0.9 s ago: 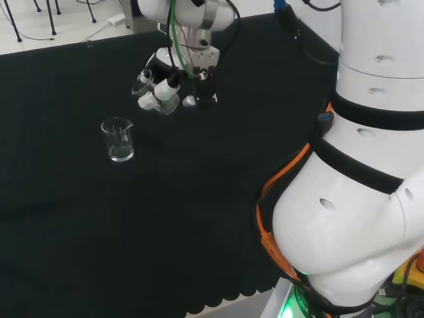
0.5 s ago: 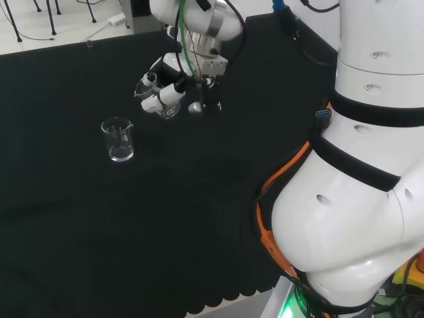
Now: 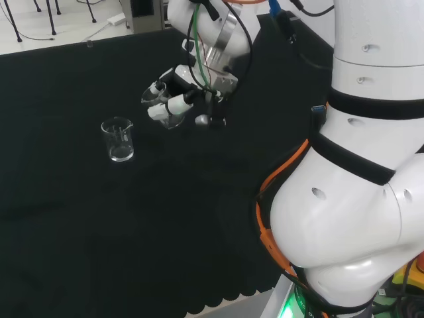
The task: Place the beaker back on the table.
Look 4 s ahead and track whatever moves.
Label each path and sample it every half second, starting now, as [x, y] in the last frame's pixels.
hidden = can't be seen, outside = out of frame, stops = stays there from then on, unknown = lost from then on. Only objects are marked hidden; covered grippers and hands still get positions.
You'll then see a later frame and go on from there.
clear glass beaker: [164, 106] [164, 114] [160, 117] [158, 121] [156, 125] [158, 128] [161, 128] [163, 127] [165, 126]
robot's hand: [160, 106] [160, 114] [157, 116] [154, 120] [153, 124] [155, 129] [158, 127] [166, 121] [170, 106]

